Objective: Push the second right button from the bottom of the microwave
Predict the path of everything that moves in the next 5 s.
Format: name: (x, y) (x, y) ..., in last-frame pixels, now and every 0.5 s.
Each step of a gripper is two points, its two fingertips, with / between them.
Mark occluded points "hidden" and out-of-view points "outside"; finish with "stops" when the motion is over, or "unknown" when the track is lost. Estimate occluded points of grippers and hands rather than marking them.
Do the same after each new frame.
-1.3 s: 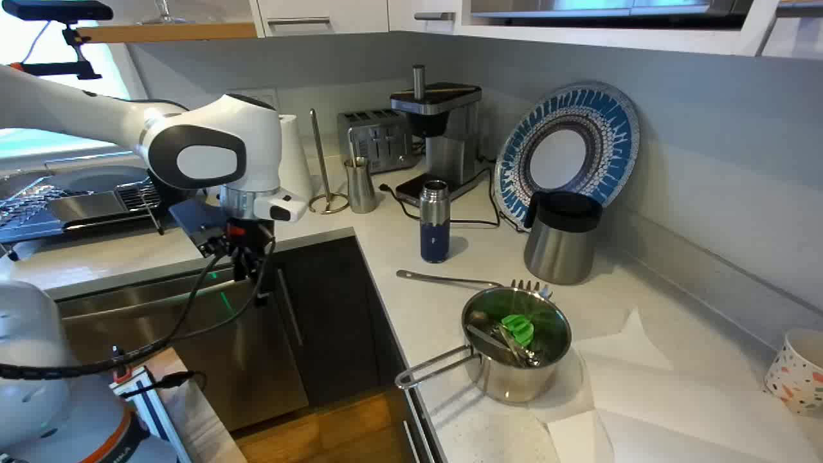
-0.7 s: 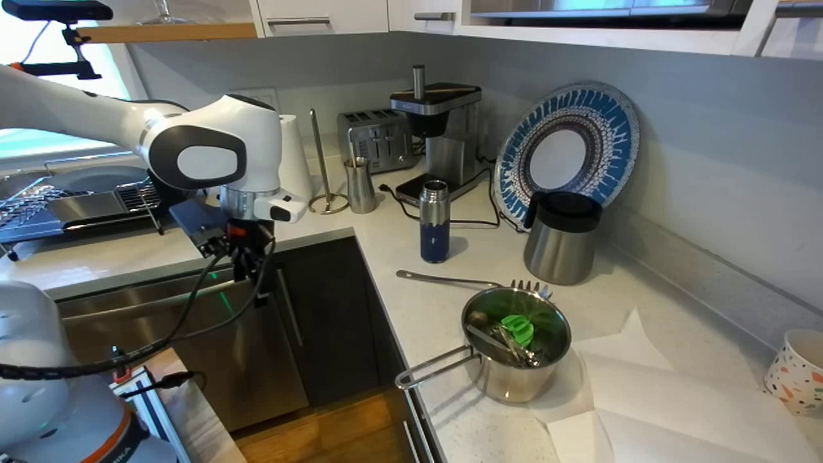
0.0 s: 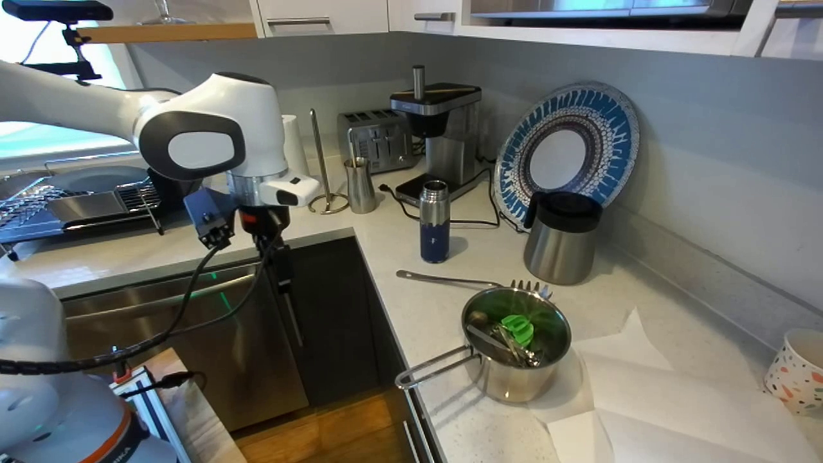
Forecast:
gripper: (285, 292)/(269, 269) (326, 259)/(315, 232) (353, 224)/(345, 195) (353, 223)/(345, 195) (403, 169)/(390, 142) (472, 72)/(449, 53) outside outside outside outside outside

